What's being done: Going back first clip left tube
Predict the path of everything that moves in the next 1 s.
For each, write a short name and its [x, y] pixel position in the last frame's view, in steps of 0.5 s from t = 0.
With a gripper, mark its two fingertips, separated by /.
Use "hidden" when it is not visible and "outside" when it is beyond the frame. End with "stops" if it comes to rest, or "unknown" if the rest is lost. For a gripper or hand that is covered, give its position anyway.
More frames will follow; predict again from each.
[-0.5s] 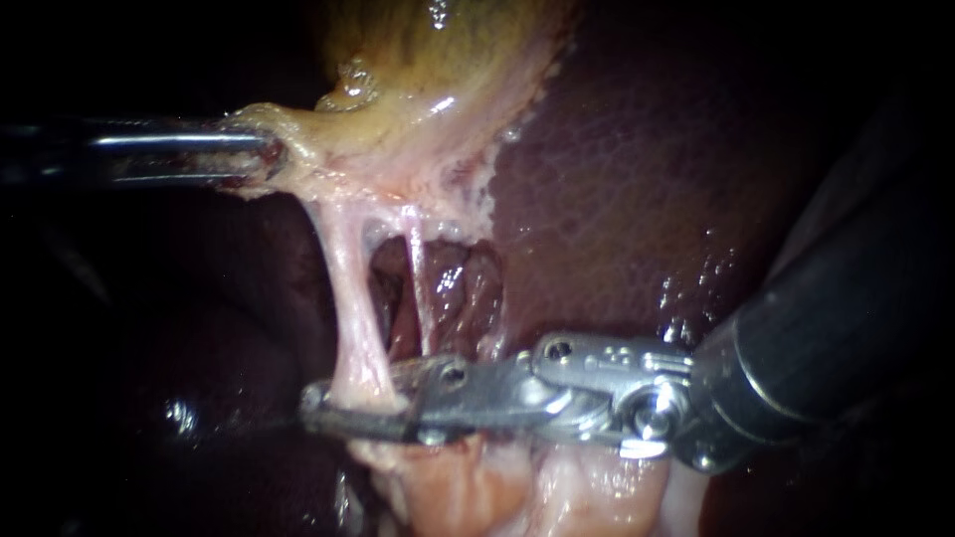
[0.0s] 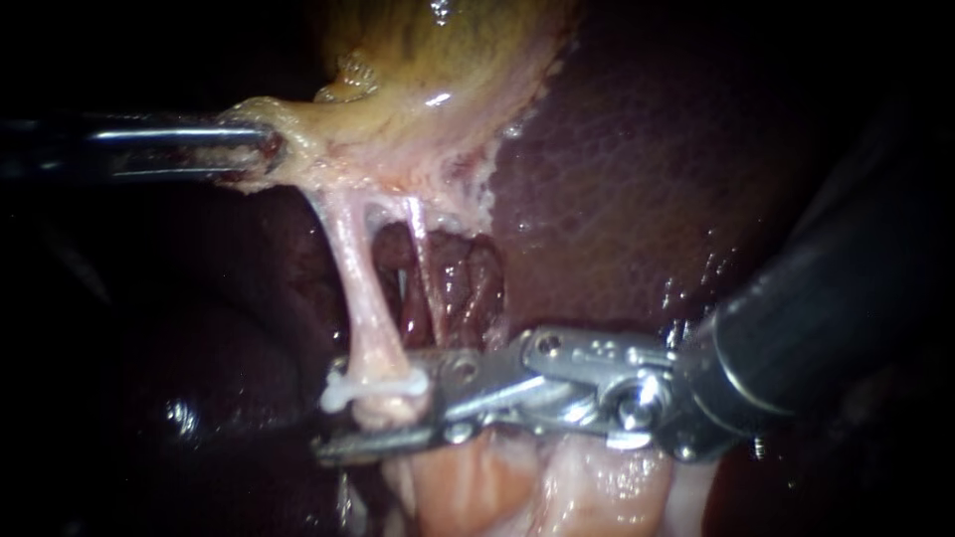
white surgical clip: [375, 391] [385, 359] [385, 358]
right gripper: [334, 368]/[316, 453] [430, 285]/[404, 371] [558, 265]/[554, 361]

